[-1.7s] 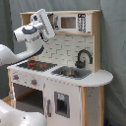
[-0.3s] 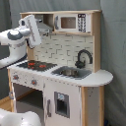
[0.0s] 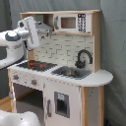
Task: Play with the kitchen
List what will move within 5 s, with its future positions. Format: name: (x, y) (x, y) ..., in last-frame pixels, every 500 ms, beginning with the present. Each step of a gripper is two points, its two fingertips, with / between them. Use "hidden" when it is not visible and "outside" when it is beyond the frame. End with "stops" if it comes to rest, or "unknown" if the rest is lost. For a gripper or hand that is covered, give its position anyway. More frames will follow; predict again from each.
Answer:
gripper: (41, 24)/(45, 36) (41, 28)/(43, 41) (40, 33)/(41, 46) (42, 38)/(41, 50) (43, 42)/(40, 54) (44, 48)/(40, 59) (48, 53)/(41, 63) (52, 55)/(45, 64) (54, 57)/(46, 65) (57, 60)/(49, 67) (62, 65)/(54, 70)

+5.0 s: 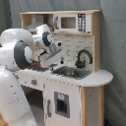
small steel pot: (69, 73) (69, 73) (69, 73) (69, 73) (69, 73) (69, 73) (69, 73) (69, 72) (68, 69) hidden hidden
gripper: (62, 65)/(54, 70) (66, 68)/(58, 73) (65, 68)/(56, 73) (67, 68)/(58, 72) (69, 69)/(59, 73) (69, 72)/(59, 75) (67, 74)/(58, 77) (62, 77)/(62, 77) (60, 72)/(60, 72) (53, 65)/(53, 65) (42, 62)/(42, 62)

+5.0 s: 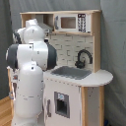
gripper: (42, 62)/(42, 62) (33, 62)/(33, 62) (30, 62)/(30, 62) (29, 60)/(29, 60) (27, 60)/(27, 60) (25, 59)/(25, 59) (25, 58)/(25, 58) (27, 61)/(27, 61) (27, 61)/(27, 61) (27, 61)/(27, 61) (28, 63)/(27, 63)

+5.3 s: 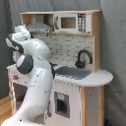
gripper: (32, 61)/(23, 65) (30, 59)/(22, 63) (28, 52)/(20, 57) (26, 48)/(18, 54) (25, 45)/(17, 52) (25, 42)/(17, 49) (24, 39)/(17, 47) (24, 36)/(17, 45) (22, 35)/(16, 45) (19, 33)/(15, 44) (15, 32)/(13, 44)

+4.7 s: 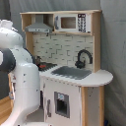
gripper: (18, 33)/(14, 44) (14, 32)/(12, 43) (10, 31)/(11, 42) (7, 29)/(9, 40) (4, 28)/(7, 38) outside/(5, 36) outside/(3, 35) outside/(2, 34) outside/(4, 32) outside/(6, 32) (1, 32)/(8, 35)

